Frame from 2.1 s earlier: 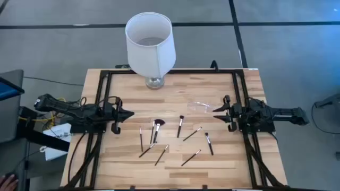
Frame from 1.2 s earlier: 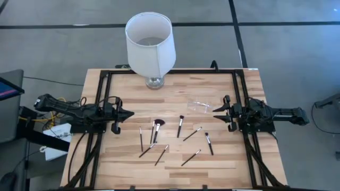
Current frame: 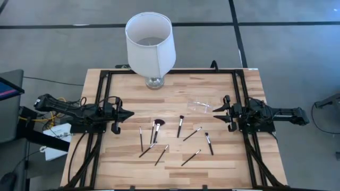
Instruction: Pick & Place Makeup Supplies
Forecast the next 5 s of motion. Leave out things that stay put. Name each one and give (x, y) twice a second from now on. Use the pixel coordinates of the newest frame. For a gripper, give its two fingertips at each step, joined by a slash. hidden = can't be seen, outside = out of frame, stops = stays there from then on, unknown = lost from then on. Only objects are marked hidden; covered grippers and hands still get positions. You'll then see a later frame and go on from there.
robot's left gripper: (134, 113)/(134, 113) (134, 113)/(134, 113) (134, 112)/(134, 112) (131, 108)/(131, 109) (132, 100)/(132, 103) (135, 94)/(137, 98) (138, 94)/(139, 99) (150, 112)/(151, 115) (150, 108)/(152, 111) (149, 103)/(151, 105) (149, 103)/(151, 106)
robot's right gripper: (213, 116)/(212, 112) (213, 116)/(212, 112) (213, 116)/(212, 112) (213, 116)/(212, 112) (213, 116)/(212, 112) (213, 116)/(212, 112) (213, 116)/(212, 112) (213, 116)/(213, 112) (218, 103)/(218, 100) (200, 120)/(200, 116) (208, 139)/(211, 136)

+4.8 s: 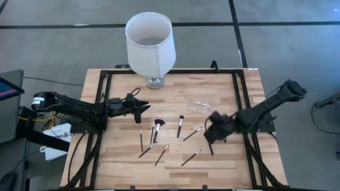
thick black makeup brush: (209, 144) (209, 144) (212, 130) (214, 116) (217, 102) (212, 105) stops
robot's left gripper: (149, 103)/(151, 106) (149, 103)/(151, 106) (149, 103)/(151, 106) (149, 103)/(151, 106) (149, 103)/(150, 106) (149, 103)/(150, 106) (149, 103)/(151, 106) (153, 116)/(153, 119) (145, 125)/(146, 127) (138, 126)/(140, 127) (139, 128)/(142, 129)
robot's right gripper: (206, 132)/(209, 130) (206, 143)/(211, 139) (207, 143)/(212, 140) (208, 134)/(209, 134) (213, 93)/(215, 93) (208, 100)/(209, 99) (205, 102)/(208, 100) (193, 101)/(198, 97) (191, 100)/(195, 96) (185, 97)/(188, 93) (184, 97)/(187, 93)

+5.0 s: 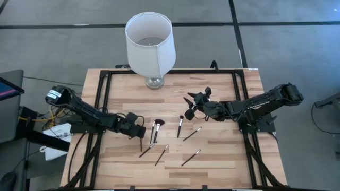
thin black makeup brush: (141, 139) (141, 134) (140, 129) (144, 126) hidden hidden (144, 120) (143, 120) (143, 118) (143, 118) (144, 111)
robot's left gripper: (139, 128)/(142, 129) (143, 126)/(143, 126) (146, 119)/(146, 119) (152, 116)/(152, 116) (152, 116)/(152, 116) (153, 116)/(153, 116) (144, 118)/(145, 121) (140, 117)/(143, 122) (142, 118)/(142, 119) (147, 116)/(147, 116) (145, 111)/(145, 111)
robot's right gripper: (184, 97)/(187, 93) (184, 97)/(187, 94) (180, 105)/(182, 101) (163, 123)/(164, 118) (149, 127)/(150, 121) (150, 126)/(152, 120) (153, 120)/(154, 114) (154, 119)/(155, 112) (152, 118)/(153, 111) (153, 115)/(155, 109) (164, 121)/(164, 114)

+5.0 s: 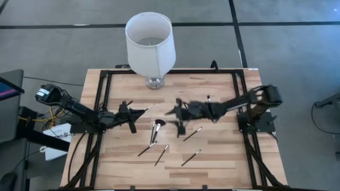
robot's left gripper: (145, 111)/(145, 111) (146, 112)/(146, 112) (146, 112)/(146, 113) (146, 113)/(146, 114) (146, 114)/(146, 114) (146, 114)/(147, 115) (146, 113)/(147, 115) (146, 112)/(147, 115) (146, 112)/(147, 115) (146, 113)/(147, 116) (148, 124)/(148, 127)
robot's right gripper: (164, 121)/(164, 114) (151, 116)/(150, 110) (148, 115)/(147, 110) (148, 116)/(147, 111) (148, 114)/(148, 109) (148, 112)/(148, 112) (148, 112)/(147, 111) (164, 100)/(164, 100) (187, 95)/(188, 95) (187, 98)/(188, 97) (185, 101)/(188, 98)

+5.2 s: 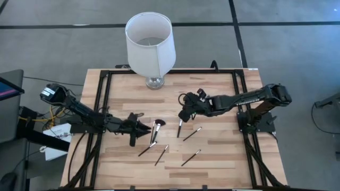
small-tipped black makeup brush: (148, 149) (148, 149) (148, 148) (148, 147) (148, 146) (148, 140) (142, 121) (141, 115) (141, 114) (143, 114) (149, 114)
robot's left gripper: (152, 129)/(152, 132) (154, 143)/(155, 147) (151, 147)/(151, 150) (152, 143)/(153, 146) (152, 144)/(152, 145) (155, 140)/(155, 141) (147, 117)/(147, 118) (148, 112)/(148, 113) (148, 112)/(148, 112) (148, 114)/(148, 114) (148, 113)/(148, 116)
robot's right gripper: (181, 104)/(184, 99) (175, 117)/(178, 112) (170, 126)/(172, 121) (170, 124)/(172, 119) (169, 125)/(171, 119) (157, 141)/(157, 134) (173, 132)/(172, 124) (160, 115)/(159, 108) (148, 116)/(146, 109) (147, 114)/(147, 112) (148, 114)/(148, 114)

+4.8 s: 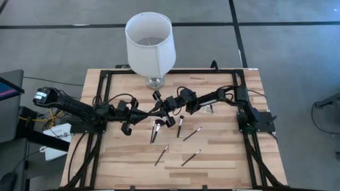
small-tipped black makeup brush: (144, 115) (155, 114) (207, 111) (204, 108) (201, 104) (199, 101) hidden hidden hidden hidden hidden
robot's left gripper: (148, 114)/(148, 116) (148, 112)/(147, 116) (148, 112)/(148, 115) (150, 109)/(150, 112) (154, 119)/(155, 121) (155, 113)/(156, 116) (153, 125)/(154, 126) stops
robot's right gripper: (148, 114)/(148, 114) (154, 110)/(154, 110) (193, 97)/(193, 97) (197, 100)/(198, 99) (191, 101)/(195, 97) (183, 109)/(186, 102) (180, 110)/(182, 103) (179, 104)/(181, 97) stops

